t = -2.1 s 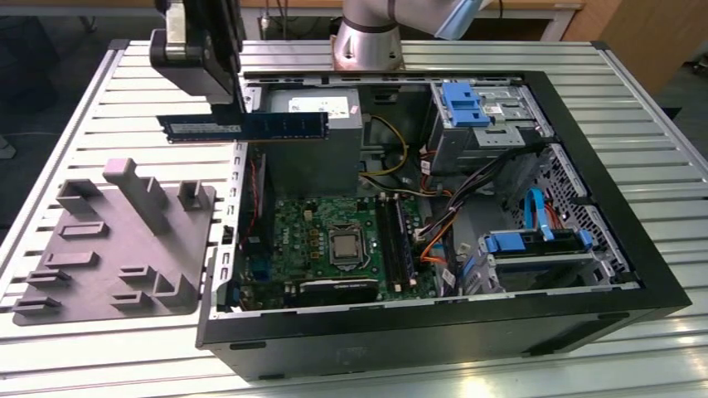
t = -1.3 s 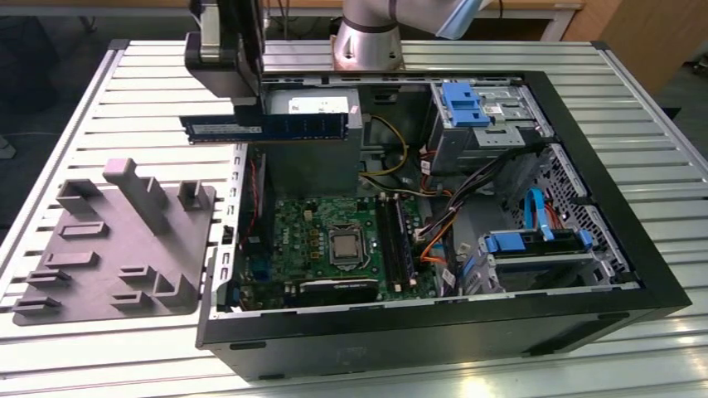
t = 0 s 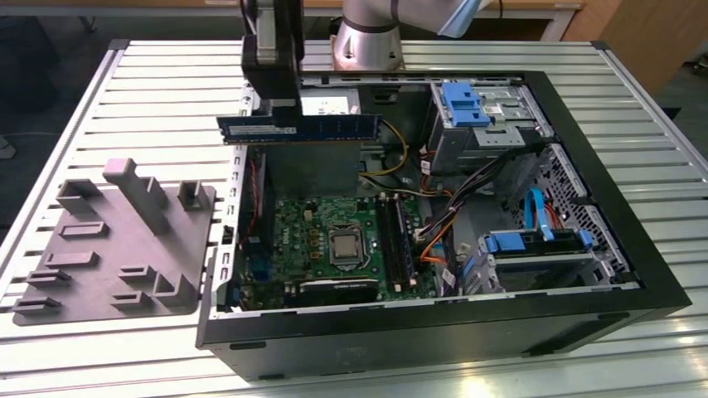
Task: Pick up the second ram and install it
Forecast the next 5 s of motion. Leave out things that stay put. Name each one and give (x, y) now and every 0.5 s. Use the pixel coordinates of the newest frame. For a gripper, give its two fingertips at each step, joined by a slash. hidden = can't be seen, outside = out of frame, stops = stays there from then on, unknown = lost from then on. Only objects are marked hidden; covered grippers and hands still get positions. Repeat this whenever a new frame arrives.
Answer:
blue RAM stick: (299, 128) (311, 128) (321, 129) (331, 130) (334, 134) (336, 137) (339, 141) (342, 144) (346, 147) (350, 151) (355, 154)
gripper: (286, 128)/(286, 130) (298, 129)/(298, 130) (310, 129)/(310, 130) (318, 131)/(318, 133) (325, 135)/(325, 136) (328, 138)/(328, 139) (330, 141)/(330, 142) (331, 144)/(331, 145) (334, 147)/(334, 149) (340, 150)/(340, 152) (347, 154)/(347, 155)

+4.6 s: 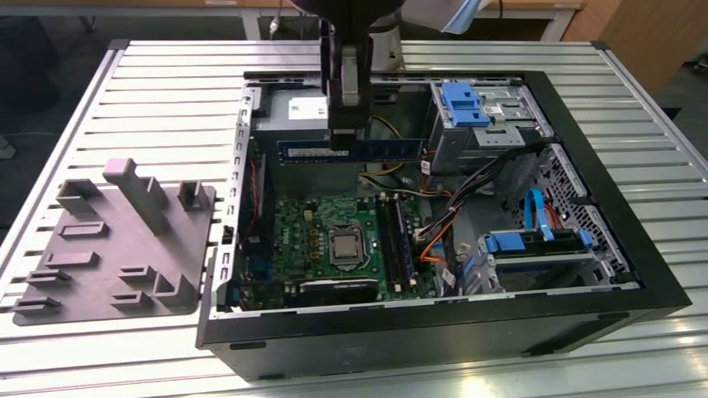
blue RAM stick: (351, 151) (356, 155) (361, 157) (363, 160) (365, 163) (364, 164) (363, 165) (362, 167) stops
gripper: (341, 151)/(341, 152) (348, 154)/(349, 156) (353, 158)/(354, 160) (357, 163)/(357, 164) (357, 164)/(357, 165) (356, 168)/(357, 170) stops

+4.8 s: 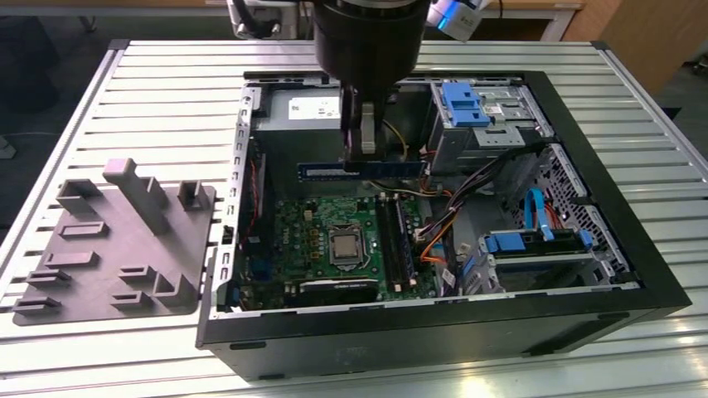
blue RAM stick: (361, 170) (361, 174) (361, 177) (362, 180) (362, 183) (362, 185) (362, 187) stops
gripper: (354, 171)/(354, 173) (354, 175)/(354, 176) (355, 179)/(355, 180) (356, 182)/(356, 183) (357, 184)/(357, 186) (357, 187)/(357, 188) (356, 189)/(357, 190) stops

